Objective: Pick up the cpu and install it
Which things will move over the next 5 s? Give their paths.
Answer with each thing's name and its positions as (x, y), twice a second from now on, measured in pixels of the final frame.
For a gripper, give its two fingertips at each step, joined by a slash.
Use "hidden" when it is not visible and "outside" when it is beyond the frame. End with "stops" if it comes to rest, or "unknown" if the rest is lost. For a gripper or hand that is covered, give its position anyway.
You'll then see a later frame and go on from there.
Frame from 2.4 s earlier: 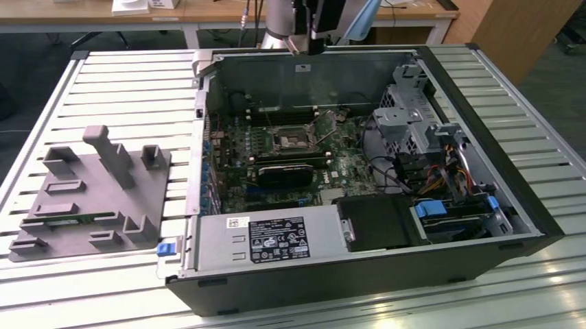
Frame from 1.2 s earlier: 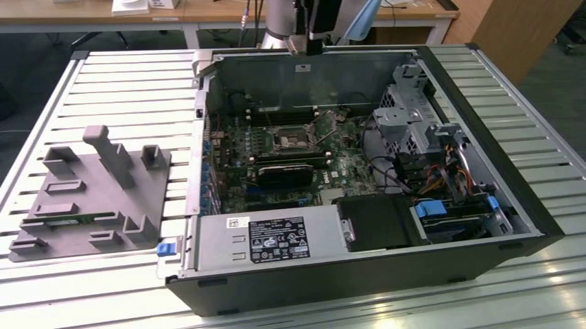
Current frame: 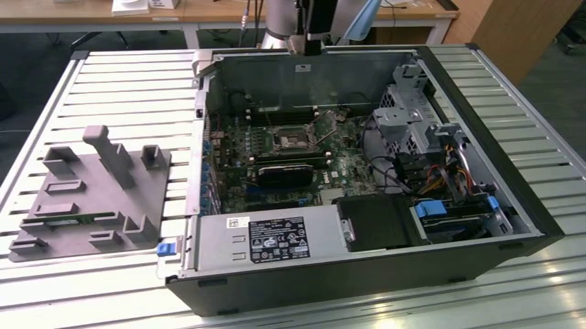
CPU in grey holder: (306, 43) (306, 44) (305, 45) (304, 48) (303, 51) (303, 53) (302, 54) (302, 56) stops
gripper: (310, 67)/(304, 50) (309, 68)/(304, 50) (309, 68)/(304, 50) (307, 70)/(303, 53) (307, 73)/(302, 56) (306, 75)/(302, 58) (306, 77)/(302, 60) stops

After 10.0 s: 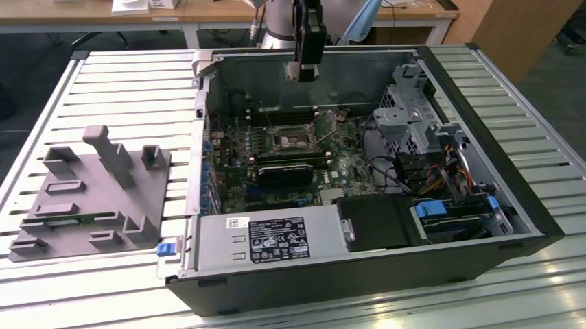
CPU in grey holder: (301, 70) (303, 72) (303, 75) (303, 77) (303, 79) (303, 81) (302, 84) (302, 88) (301, 92) (301, 96) (300, 99)
gripper: (305, 92)/(301, 75) (307, 93)/(303, 76) (307, 95)/(303, 78) (307, 97)/(303, 80) (307, 99)/(302, 82) (306, 102)/(302, 84) (306, 104)/(302, 87) (306, 108)/(302, 91) (306, 112)/(301, 95) (305, 115)/(300, 98) (304, 119)/(300, 102)

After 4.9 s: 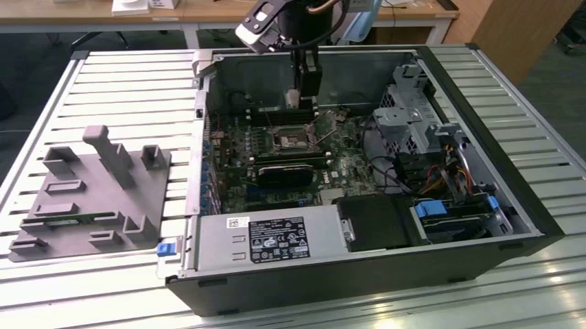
CPU in grey holder: (300, 99) (300, 101) (299, 104) (299, 107) (299, 109) (299, 112) (298, 114) (298, 116) (298, 119) stops
gripper: (305, 118)/(300, 101) (304, 122)/(300, 105) (304, 125)/(300, 108) (304, 128)/(300, 111) (303, 129)/(299, 112) (303, 129)/(299, 113) (302, 131)/(298, 115) (302, 134)/(298, 118) (302, 137)/(297, 121) stops

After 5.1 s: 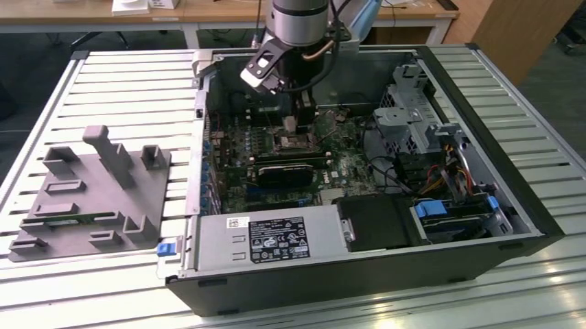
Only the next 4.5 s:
CPU in grey holder: (297, 123) (297, 126) (297, 128) (297, 129) (297, 130) (296, 132) (295, 133) stops
gripper: (301, 142)/(297, 126) (301, 144)/(297, 129) (301, 146)/(296, 130) (300, 146)/(296, 131) (300, 148)/(295, 132) (299, 149)/(294, 133) (298, 150)/(294, 134) stops

